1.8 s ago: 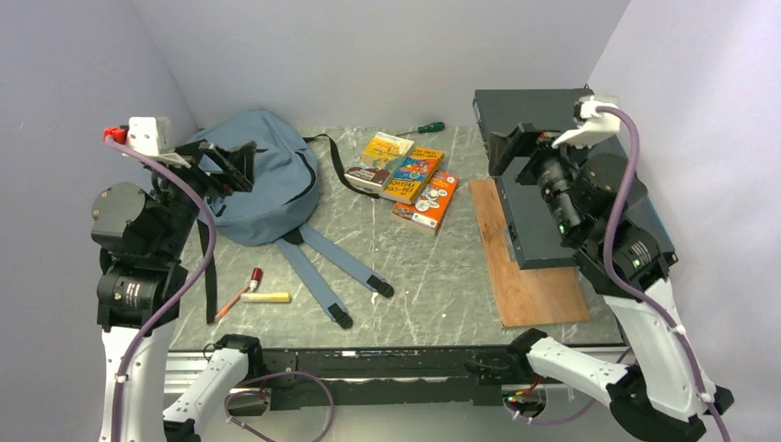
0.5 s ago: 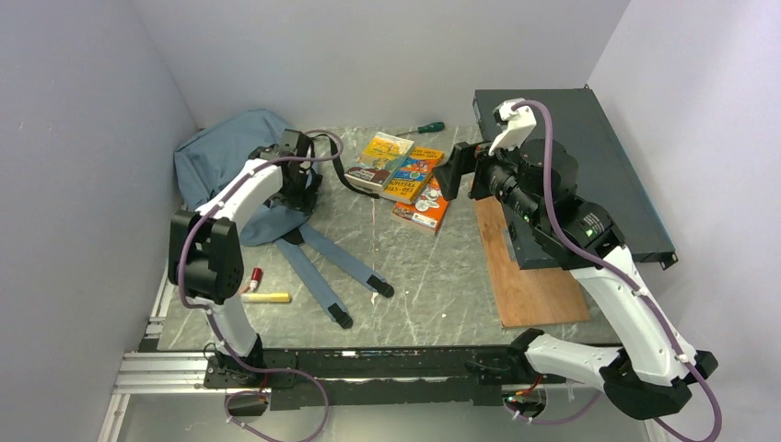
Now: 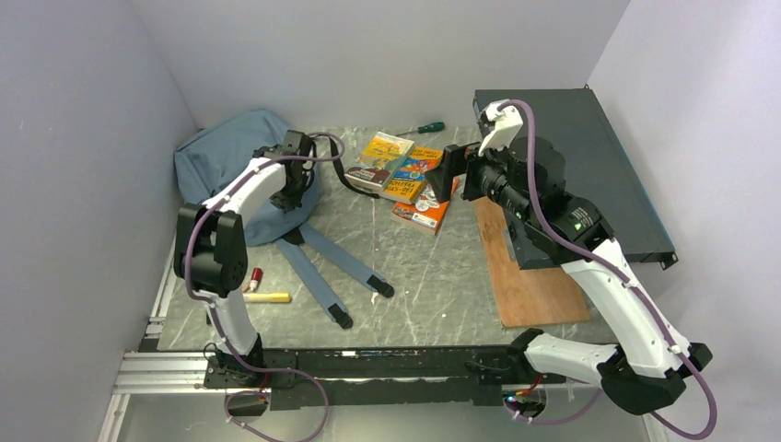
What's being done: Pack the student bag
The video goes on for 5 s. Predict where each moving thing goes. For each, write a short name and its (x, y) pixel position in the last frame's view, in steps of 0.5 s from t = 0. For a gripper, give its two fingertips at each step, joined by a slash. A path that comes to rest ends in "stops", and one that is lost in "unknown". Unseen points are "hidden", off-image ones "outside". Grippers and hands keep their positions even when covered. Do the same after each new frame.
blue backpack: (250, 177) (282, 151) (304, 144) (299, 169) (281, 190) (281, 195) (303, 203) (341, 211) (351, 213) stops
robot's left gripper: (284, 210)/(286, 210) (283, 136)/(283, 136) (271, 94)/(271, 94) (282, 128)/(282, 128) (265, 144)/(265, 144) (280, 140)/(280, 140) (270, 153)/(280, 123) (261, 187)/(294, 178) (278, 208)/(303, 204) (285, 223)/(302, 222) (299, 227)/(306, 227)
robot's right gripper: (428, 172)/(467, 161) (426, 174)/(464, 162) (400, 176)/(435, 164) (339, 211)/(373, 187) (301, 223)/(335, 192) (293, 227)/(328, 202) (325, 205)/(326, 204) (379, 200)/(380, 199) (388, 203)/(388, 202) stops

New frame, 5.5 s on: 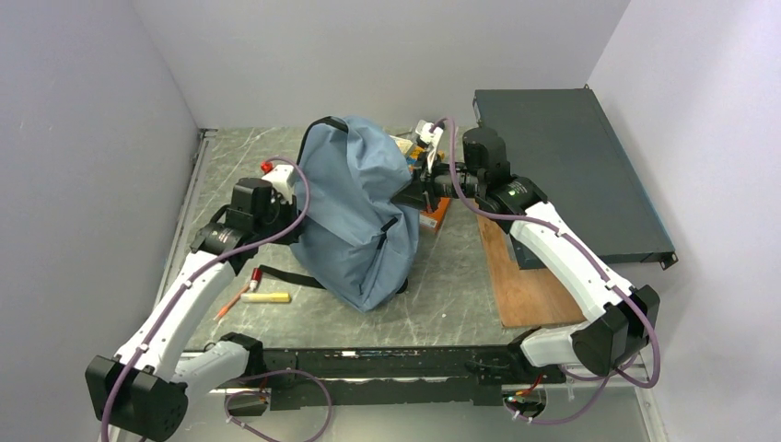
blue backpack: (356, 212) (352, 217) (347, 221) (347, 212) (348, 207) (348, 208) (347, 209) (345, 209) (340, 208) (335, 206) (335, 203)
robot's left gripper: (303, 229)/(303, 229) (335, 243)/(335, 243) (390, 267)/(390, 267) (369, 253)/(396, 265) (268, 184)/(309, 189) (298, 175)/(308, 179) (294, 181)/(294, 181) (290, 182)/(290, 182) (286, 182)/(286, 182) stops
robot's right gripper: (392, 198)/(392, 197) (389, 183)/(390, 183) (388, 175)/(389, 174) (388, 174)/(388, 173) (384, 185)/(384, 185) (384, 190)/(385, 190) (389, 183)/(419, 173) (376, 249)/(401, 240) (344, 259)/(358, 254) (335, 246)/(348, 243) (349, 241)/(350, 241)

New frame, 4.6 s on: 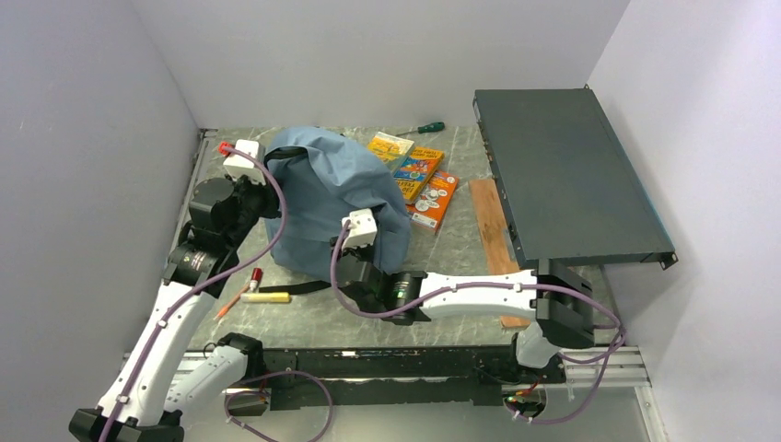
blue backpack: (334, 205) (336, 203) (325, 196) (309, 191) (295, 190) (294, 197) stops
yellow highlighter: (266, 297) (266, 297) (266, 297) (266, 297) (266, 297) (266, 297) (266, 297) (266, 297) (266, 297) (297, 298) (335, 253)
robot's left gripper: (281, 181)/(281, 181) (279, 181)/(279, 181) (271, 176)/(271, 176) (240, 166)/(240, 166) (245, 203)/(245, 203) (231, 224)/(252, 209) (230, 221)/(266, 206) (217, 223)/(256, 208) (219, 231)/(257, 215) (235, 237)/(269, 223) (291, 230)/(316, 228)
robot's right gripper: (333, 245)/(346, 242) (360, 243)/(361, 243) (357, 237)/(385, 230) (364, 250)/(391, 237) (364, 254)/(390, 242) (357, 261)/(381, 248) (325, 283)/(341, 260) (285, 303)/(288, 276) (274, 309)/(275, 288) (301, 300)/(302, 293) (346, 255)/(348, 249)

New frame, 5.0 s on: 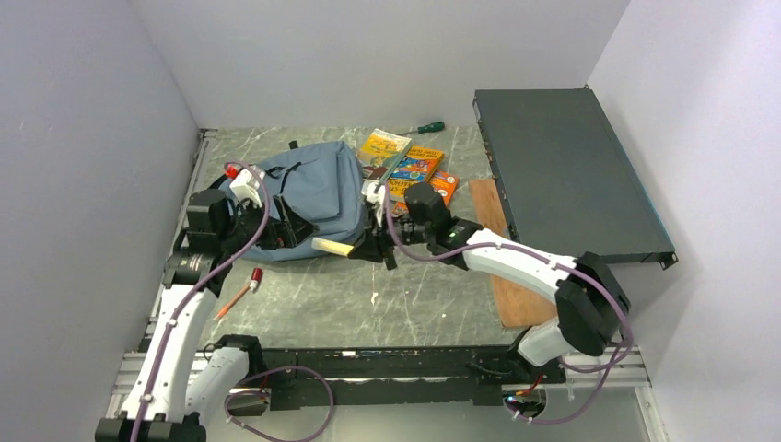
blue backpack: (295, 201) (295, 201) (295, 201) (295, 201) (295, 201) (295, 201) (296, 204) (330, 216) (339, 222) (345, 227) (345, 227)
yellow highlighter: (338, 248) (349, 245) (349, 239) (349, 236) (280, 217) (221, 215) (245, 231) (272, 235) (295, 224) (316, 213) (323, 219)
robot's left gripper: (293, 227)/(317, 226) (318, 224)/(328, 242) (329, 231)/(332, 243) (335, 235)/(336, 240) (278, 200)/(280, 200) (221, 215)/(223, 214) (248, 233)/(250, 232) (272, 234)/(274, 233) (297, 220)/(299, 220) (312, 211)/(313, 210) (333, 220)/(334, 219)
robot's right gripper: (349, 255)/(350, 248) (363, 251)/(363, 244) (363, 246)/(363, 239) (363, 246)/(362, 240) (355, 217)/(372, 198) (337, 195)/(360, 193) (321, 188)/(339, 186) (353, 205)/(353, 205) (392, 225)/(393, 225) stops

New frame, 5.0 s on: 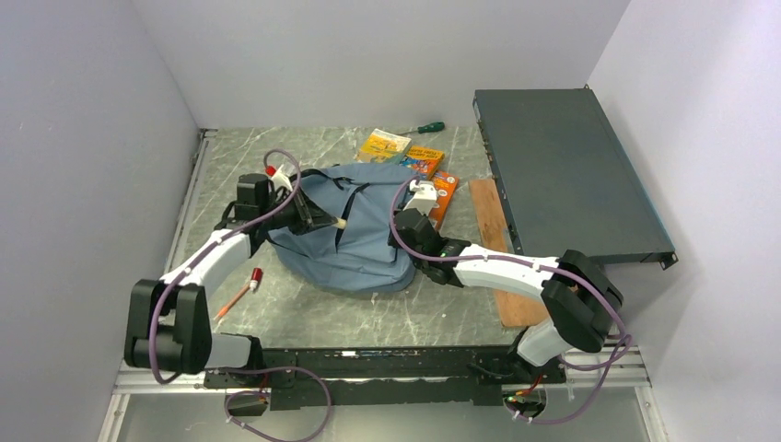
yellow highlighter: (323, 220) (337, 227) (340, 234) hidden hidden hidden hidden hidden hidden hidden hidden
robot's left gripper: (335, 221)/(336, 220) (342, 235)/(359, 223) (320, 233)/(346, 224) (335, 234)/(355, 230) (337, 240)/(363, 234) (293, 222)/(327, 215) (240, 278)/(268, 254) (244, 272)/(259, 259) (246, 273)/(264, 264) (258, 273)/(267, 270) (256, 276)/(270, 272)
robot's right gripper: (391, 223)/(391, 223) (390, 224)/(391, 224) (389, 224)/(390, 224) (389, 224)/(389, 224) (382, 224)/(391, 224) (361, 216)/(390, 210) (384, 239)/(410, 228) (388, 252)/(408, 241) stops

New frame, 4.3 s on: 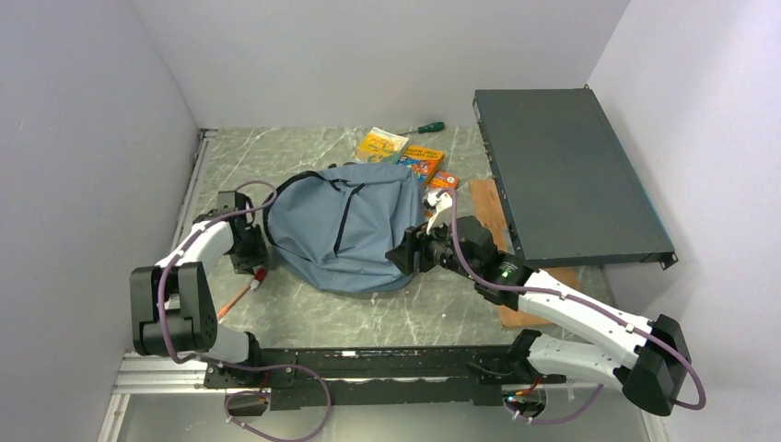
small red and white bottle: (257, 278) (260, 280) (263, 281) (265, 278) (303, 230) (330, 220) hidden hidden hidden hidden hidden
robot's left gripper: (254, 272)/(266, 268) (259, 272)/(268, 270) (258, 281)/(271, 277) (265, 279)/(265, 279) (307, 224)/(307, 224) (333, 216)/(333, 216) (349, 223)/(349, 223) (354, 234)/(362, 230) (316, 226)/(345, 219) (232, 262)/(259, 235) (225, 316)/(233, 280)

